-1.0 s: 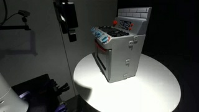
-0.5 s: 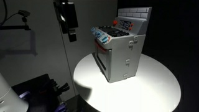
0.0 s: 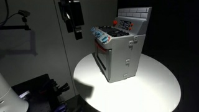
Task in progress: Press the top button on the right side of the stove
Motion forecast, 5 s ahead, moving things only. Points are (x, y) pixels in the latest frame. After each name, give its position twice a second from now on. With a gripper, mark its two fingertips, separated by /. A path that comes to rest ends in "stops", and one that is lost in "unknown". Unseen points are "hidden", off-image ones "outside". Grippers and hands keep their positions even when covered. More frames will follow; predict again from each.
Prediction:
black robot gripper: (71, 32)/(79, 39) (81, 29)/(90, 34) (93, 27)/(101, 30) (101, 28)/(109, 31) (103, 27)/(111, 30) (108, 27)/(115, 30) (113, 26)/(120, 30) (120, 26)/(126, 29) (124, 26)/(130, 29) (127, 24)/(133, 27) (129, 25)/(135, 28)

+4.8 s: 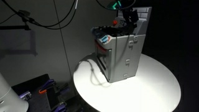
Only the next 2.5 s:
black robot gripper: (129, 25)/(135, 28) (130, 26)/(136, 28) (131, 26)/(137, 28) (130, 25)/(136, 28) (123, 24)/(129, 25) (118, 22)/(124, 23)

